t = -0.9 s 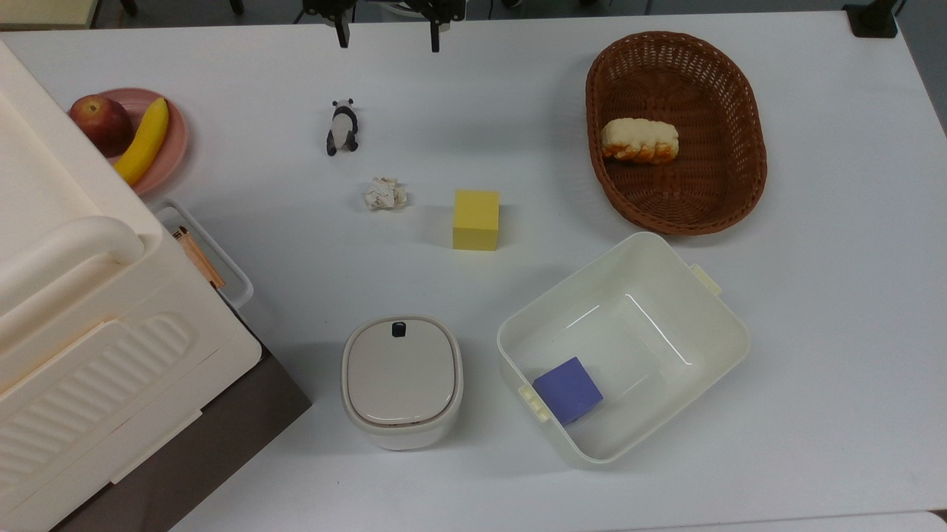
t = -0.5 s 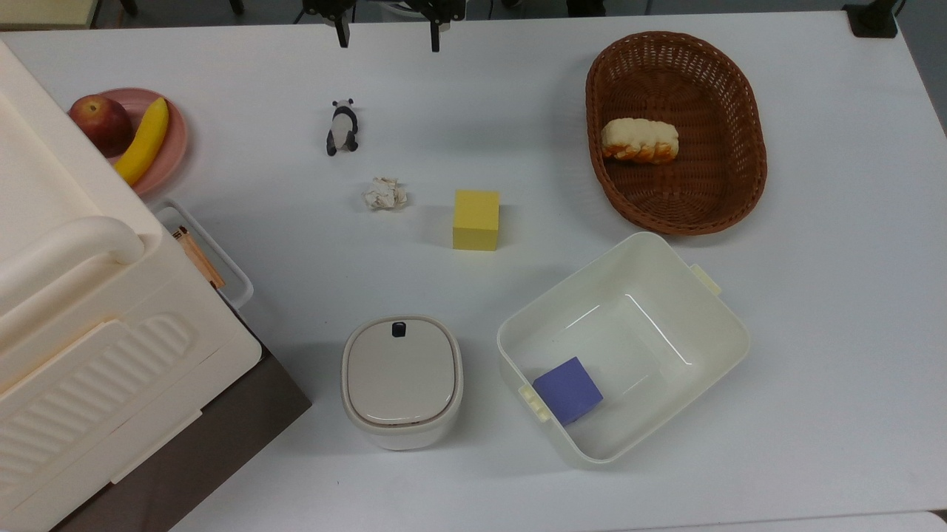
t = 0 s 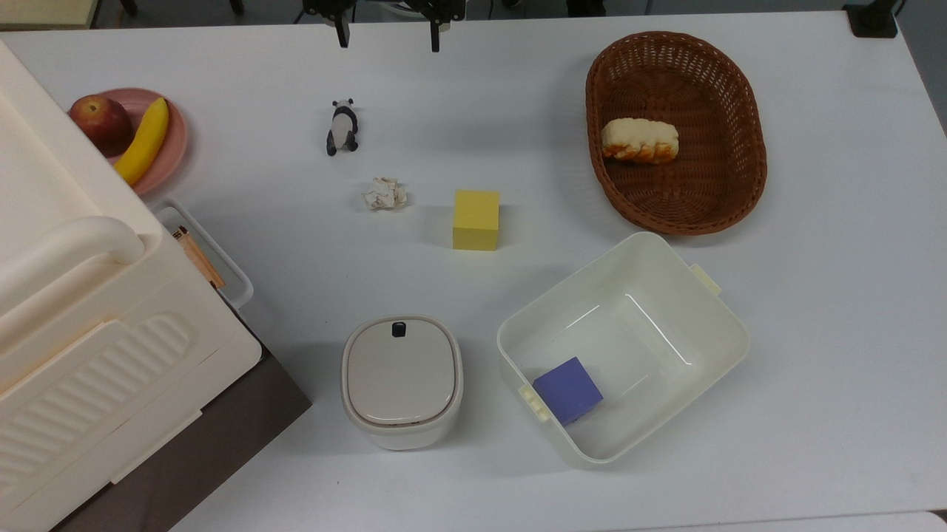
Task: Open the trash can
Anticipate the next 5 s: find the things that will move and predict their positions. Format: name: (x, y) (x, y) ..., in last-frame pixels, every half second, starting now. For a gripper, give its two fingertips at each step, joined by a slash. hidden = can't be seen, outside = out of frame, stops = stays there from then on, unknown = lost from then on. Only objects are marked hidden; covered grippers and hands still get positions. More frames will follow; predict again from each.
gripper: (351, 43)/(433, 47) (351, 43)/(433, 48) (366, 86)/(417, 89) (391, 188)/(392, 188) (383, 269)/(384, 269) (380, 293)/(381, 293) (380, 313)/(380, 313) (390, 330)/(391, 330) (398, 333)/(398, 333) stops

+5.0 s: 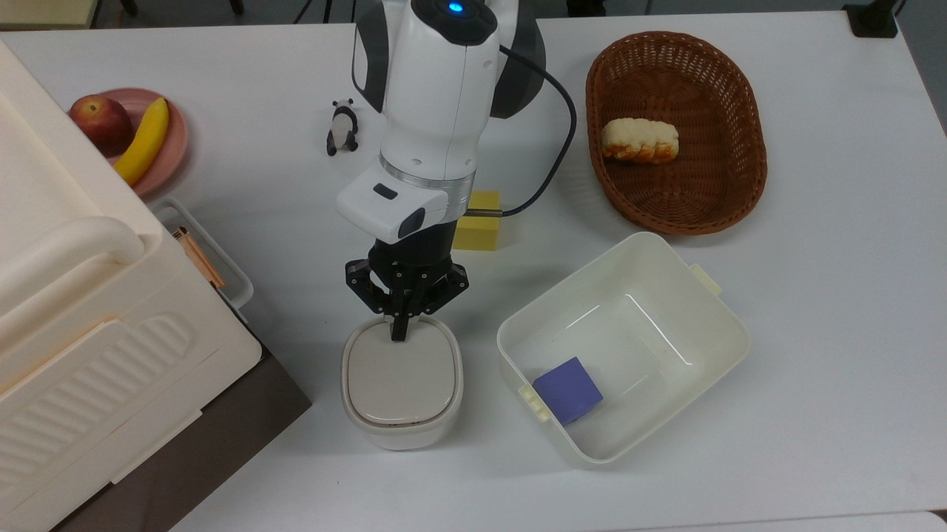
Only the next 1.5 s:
gripper: (398, 337)/(398, 337) (352, 310)/(361, 312) (359, 211)/(386, 216) (371, 103)/(453, 117)

